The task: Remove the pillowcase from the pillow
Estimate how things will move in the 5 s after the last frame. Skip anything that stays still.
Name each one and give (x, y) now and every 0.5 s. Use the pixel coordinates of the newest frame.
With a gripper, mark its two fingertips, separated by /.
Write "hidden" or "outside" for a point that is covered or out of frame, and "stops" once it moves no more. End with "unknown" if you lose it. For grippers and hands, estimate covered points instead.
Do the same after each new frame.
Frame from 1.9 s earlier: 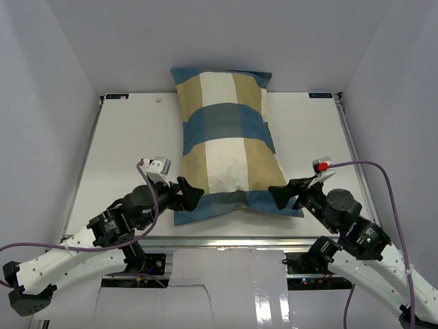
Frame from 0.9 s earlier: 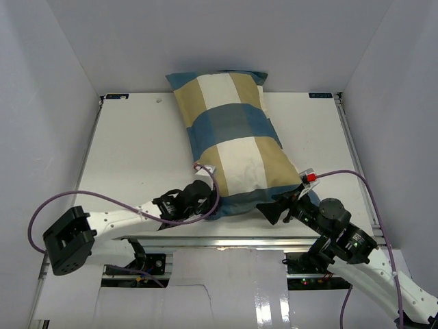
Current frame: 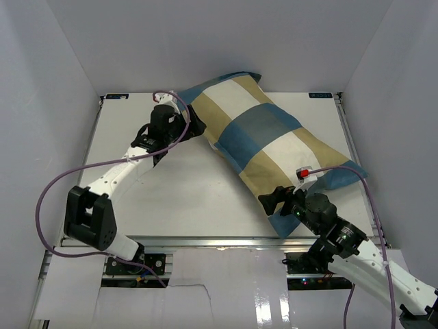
blue, tan and cream checked pillowcase: (268, 144) (268, 144) (268, 144) (268, 144) (268, 144) (268, 144) (266, 145) (259, 152) (237, 145) (224, 143) (217, 142)
robot's left gripper: (187, 132)/(206, 126) (192, 134)/(206, 128) (204, 122)/(204, 122) (192, 119)/(201, 115) (188, 123)/(197, 116) (197, 118)/(203, 114) (196, 121)/(196, 121) (187, 128)/(187, 128) (173, 123)/(173, 123) (170, 120)/(170, 120) (164, 117)/(164, 117)
robot's right gripper: (259, 196)/(277, 191) (259, 196)/(277, 191) (252, 202)/(270, 195) (253, 203)/(270, 196) (254, 203)/(270, 195) (254, 204)/(270, 194) (252, 201)/(269, 193) (252, 195)/(272, 188) (266, 164)/(290, 159) (253, 164)/(276, 150) (245, 186)/(261, 169)

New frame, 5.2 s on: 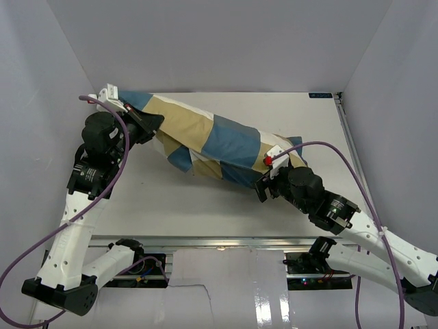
blue, tan and cream checked pillowcase: (215, 142) (225, 148) (237, 166) (238, 165) (235, 152) (235, 152) (250, 155) (251, 162) (251, 164) (246, 170) (242, 172)
white pillow: hidden hidden hidden hidden hidden hidden (250, 154) (250, 161) (250, 163) (246, 167) (243, 170)
robot's left gripper: (162, 116)/(162, 116) (165, 120)/(165, 120) (171, 109)/(171, 109) (172, 134)/(187, 126) (167, 166)/(183, 161) (168, 179)/(181, 173) (176, 174)/(190, 170) (206, 166)/(224, 165) (209, 169)/(209, 169) (202, 189)/(202, 189) (207, 190)/(207, 190)
robot's right gripper: (251, 182)/(268, 167) (274, 166)/(274, 166) (291, 119)/(291, 119) (255, 135)/(276, 126) (223, 160)/(242, 150) (217, 164)/(232, 158) (250, 171)/(250, 171) (246, 187)/(246, 187) (252, 186)/(252, 186) (250, 191)/(252, 191) (235, 194)/(243, 187)

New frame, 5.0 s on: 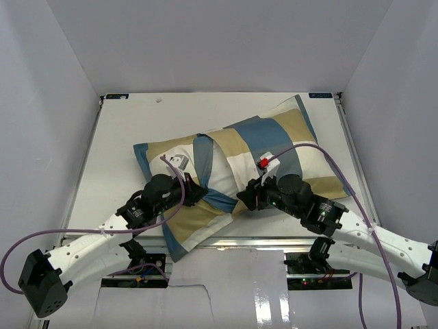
blue, tan and cream checked pillowcase: (242, 171) (239, 177) (238, 176) (240, 170) (257, 169) (268, 177) (267, 177) (265, 173) (262, 166) stops
white pillow: (243, 169) (240, 174) (239, 174) (241, 168) (258, 166) (269, 173) (267, 174) (265, 171) (264, 164) stops
robot's left gripper: (207, 191)/(207, 191) (200, 189)/(200, 189) (198, 190)/(198, 190) (196, 194)/(196, 194) (212, 186)/(212, 186) (203, 197)/(203, 197) (207, 201)/(207, 201) (207, 199)/(207, 199) (203, 189)/(203, 189) (207, 196)/(207, 196) (210, 194)/(210, 194)
robot's right gripper: (236, 194)/(245, 188) (217, 193)/(227, 184) (212, 185)/(228, 176) (221, 172)/(221, 172) (257, 170)/(257, 170) (260, 177)/(260, 177) (234, 189)/(247, 180) (220, 192)/(236, 181) (234, 170)/(235, 170) (249, 165)/(249, 165) (247, 165)/(250, 164)

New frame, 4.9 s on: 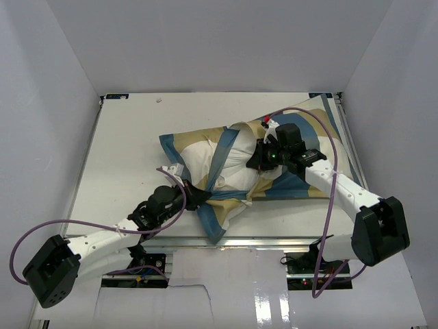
blue, tan and cream checked pillowcase: (264, 163) (264, 164) (264, 164) (264, 163) (265, 162) (269, 166) (273, 167) (272, 167) (272, 168) (272, 171) (277, 172)
white pillow: (265, 161) (265, 163) (265, 163) (265, 162) (267, 160) (270, 163) (274, 165) (273, 165) (273, 166) (273, 168) (282, 168)
robot's left gripper: (209, 195)/(209, 195) (211, 199)/(211, 199) (211, 198)/(211, 198) (208, 198)/(208, 198) (206, 188)/(206, 188) (205, 191)/(205, 191) (210, 194)/(210, 194) (211, 196)/(211, 196) (209, 195)/(209, 195) (213, 192)/(214, 191) (210, 182)/(227, 183)
robot's right gripper: (248, 163)/(249, 163) (238, 168)/(246, 163) (221, 185)/(233, 176) (215, 186)/(227, 178) (232, 165)/(233, 164) (242, 157)/(242, 157) (237, 169)/(248, 161) (216, 207)/(229, 188) (219, 193)/(222, 190) (248, 198)/(248, 198) (248, 204)/(248, 204)

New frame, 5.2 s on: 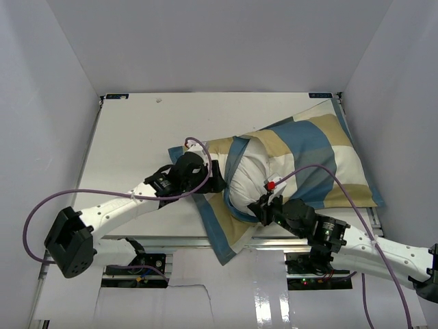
blue, tan and cream checked pillowcase: (279, 173) (280, 169) (280, 165) (279, 171) (279, 171) (278, 166) (278, 162) (282, 160) (286, 159) (285, 160) (282, 162)
white pillow: (285, 168) (284, 163) (281, 159) (283, 165) (283, 165) (282, 159) (284, 153) (291, 151) (297, 148) (293, 150) (287, 152)
robot's left gripper: (207, 185)/(225, 185) (221, 177)/(221, 177) (197, 162)/(197, 162) (209, 176)/(209, 176) (212, 182)/(212, 182) (210, 173)/(210, 173) (211, 171)/(213, 171) (222, 169)/(236, 170) (232, 176)/(236, 176) (230, 172)/(230, 172) (217, 169)/(217, 169)
robot's right gripper: (248, 204)/(249, 204) (264, 197)/(264, 197) (295, 187)/(295, 187) (246, 193)/(263, 182) (224, 201)/(242, 188) (240, 180)/(242, 180) (254, 176)/(255, 176) (261, 177)/(262, 177) (259, 179)/(260, 179) (264, 176)/(265, 176) (268, 174)/(270, 174)

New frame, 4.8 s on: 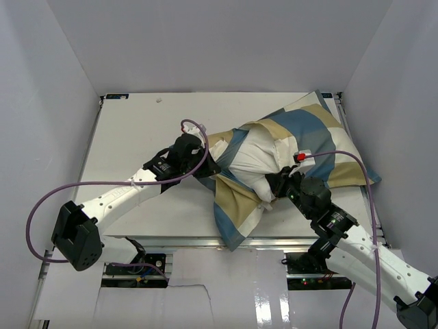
blue, tan and cream checked pillowcase: (283, 161) (281, 163) (280, 164) (282, 166) (284, 167) (279, 161) (289, 149) (290, 146) (289, 147) (285, 150) (279, 152)
white pillow: (288, 151) (286, 154) (285, 157) (286, 159) (287, 160) (274, 153) (278, 152) (280, 151) (280, 150) (277, 146) (266, 143)
robot's left gripper: (217, 169)/(217, 169) (214, 167)/(214, 167) (209, 162)/(209, 162) (208, 163)/(208, 163) (207, 164)/(207, 164) (195, 160)/(200, 156) (188, 154)/(203, 150) (210, 187)/(228, 185) (228, 191)/(246, 187) (234, 172)/(234, 172) (218, 147)/(218, 147)
robot's right gripper: (268, 174)/(270, 173) (272, 174)/(274, 174) (284, 173)/(285, 173) (292, 175)/(292, 175) (297, 175)/(297, 175) (297, 164)/(297, 164) (256, 174)/(264, 170) (242, 173)/(259, 163) (265, 164)/(289, 158) (273, 175)/(296, 171) (266, 201)/(284, 199)

